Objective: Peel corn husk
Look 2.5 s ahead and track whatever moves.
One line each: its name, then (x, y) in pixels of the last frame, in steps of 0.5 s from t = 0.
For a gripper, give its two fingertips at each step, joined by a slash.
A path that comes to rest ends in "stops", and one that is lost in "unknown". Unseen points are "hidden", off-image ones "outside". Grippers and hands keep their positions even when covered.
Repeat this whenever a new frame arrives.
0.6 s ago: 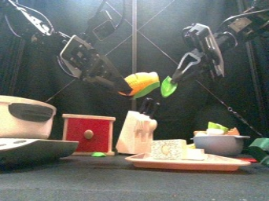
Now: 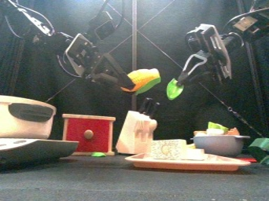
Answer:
yellow toy corn cob: (142, 81) (142, 82) (142, 83) (143, 69) (145, 53) (148, 44)
green corn husk piece: (174, 89) (228, 115) (248, 158) (249, 160) stops
left gripper: (133, 87)/(130, 90) (135, 88)/(132, 91) (136, 88)/(132, 92) (141, 70)/(138, 80) (145, 52)/(142, 66) (150, 44)/(144, 60)
right gripper: (178, 84)/(180, 86) (230, 109)/(232, 110) (223, 113)/(240, 128) (194, 86)/(204, 101) (167, 49)/(172, 62) (159, 36)/(161, 54)

